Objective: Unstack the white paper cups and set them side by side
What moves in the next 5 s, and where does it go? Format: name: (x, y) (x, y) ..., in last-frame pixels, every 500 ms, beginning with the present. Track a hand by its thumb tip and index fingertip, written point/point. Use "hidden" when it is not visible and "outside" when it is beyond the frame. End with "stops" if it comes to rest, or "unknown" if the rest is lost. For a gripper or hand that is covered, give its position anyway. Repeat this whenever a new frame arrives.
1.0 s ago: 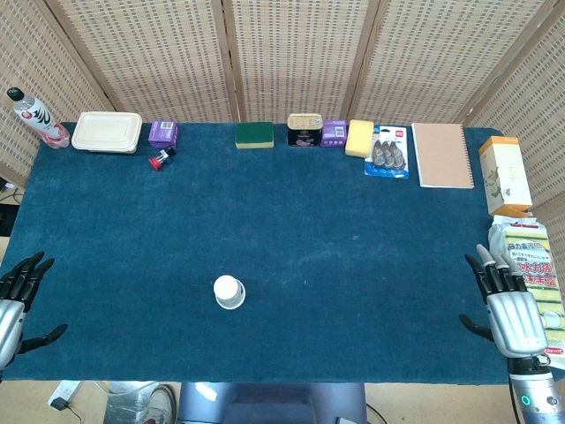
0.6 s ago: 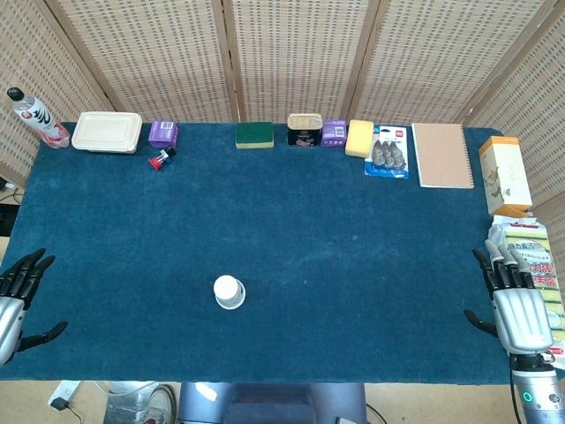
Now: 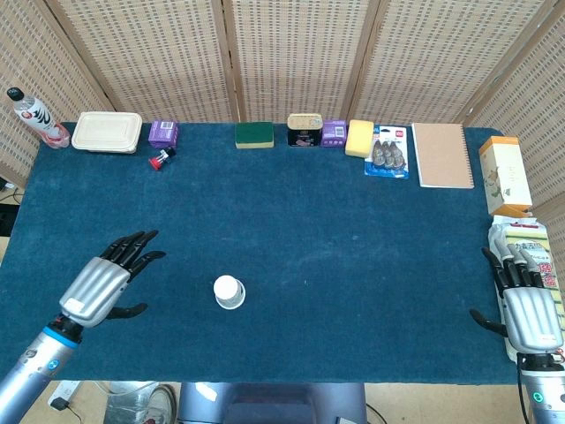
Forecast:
white paper cup: (229, 291) (229, 291) (229, 291) (229, 291) (229, 291) (229, 291) (229, 290) (228, 287) (219, 279) (197, 272) (185, 279)
left robot hand: (147, 306)/(165, 254) (198, 305)/(220, 261) (215, 307)/(237, 266) (217, 305)/(237, 268) (218, 304)/(235, 270) (218, 302)/(234, 272) (219, 299)/(233, 272) (217, 298)/(231, 270) (206, 290)/(220, 261) (183, 282)/(195, 253) (172, 289)/(183, 261)

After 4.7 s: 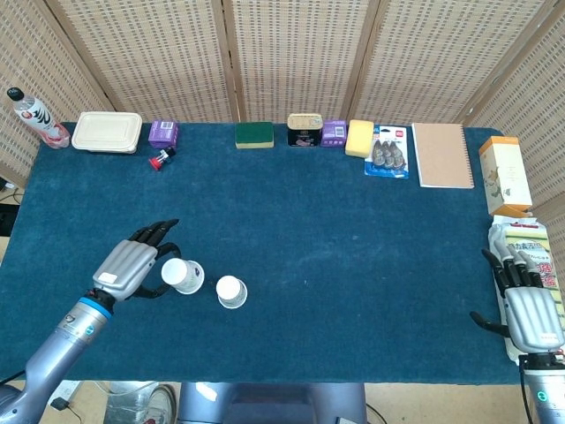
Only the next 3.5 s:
white paper cup: (183, 276) (187, 283) (191, 290) (194, 288) stops
left robot hand: (169, 285)/(180, 257) (175, 292)/(185, 264) (180, 299)/(190, 270) (184, 298)/(194, 270) (185, 298)/(195, 269) (185, 297)/(199, 264) (182, 294)/(199, 245) (126, 287)/(127, 224)

